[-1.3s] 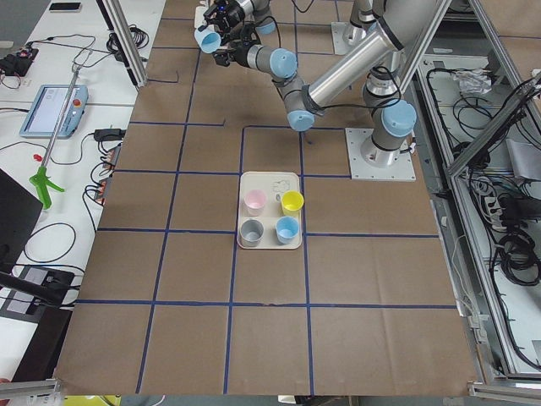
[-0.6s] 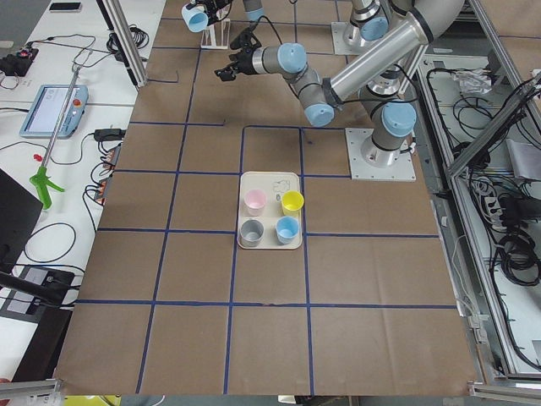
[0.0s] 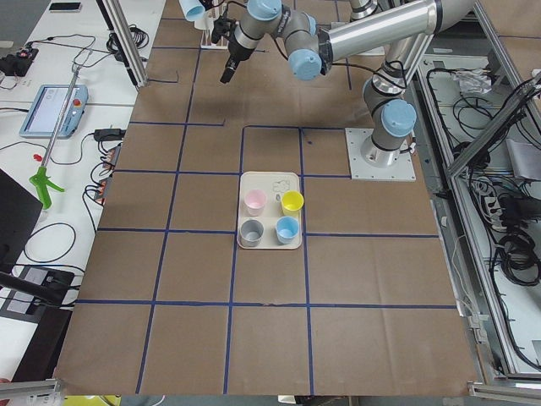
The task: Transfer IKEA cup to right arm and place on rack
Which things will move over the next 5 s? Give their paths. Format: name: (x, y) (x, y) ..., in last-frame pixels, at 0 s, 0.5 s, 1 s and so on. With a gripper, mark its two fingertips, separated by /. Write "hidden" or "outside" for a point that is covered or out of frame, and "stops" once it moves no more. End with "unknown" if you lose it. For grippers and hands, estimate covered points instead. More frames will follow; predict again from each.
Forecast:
robot's left gripper: (223, 82)/(231, 63) (226, 72)/(230, 55) (251, 70)/(253, 53) (257, 76)/(258, 59) (247, 72)/(248, 55) (247, 67)/(248, 50) (251, 70)/(252, 53) stops
robot's right gripper: outside/(190, 12) outside/(191, 7) outside outside outside outside outside outside outside stops

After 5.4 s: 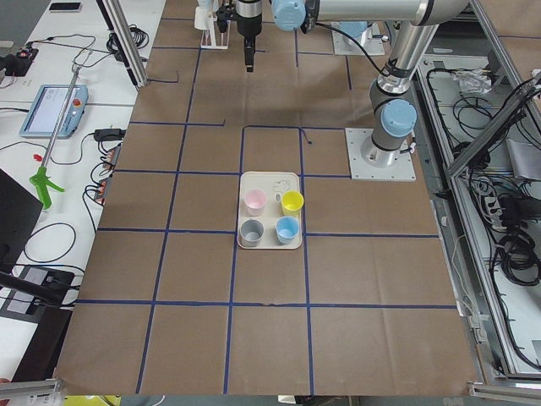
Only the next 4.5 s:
robot's right gripper: outside outside outside outside outside outside outside outside outside (279, 1)/outside

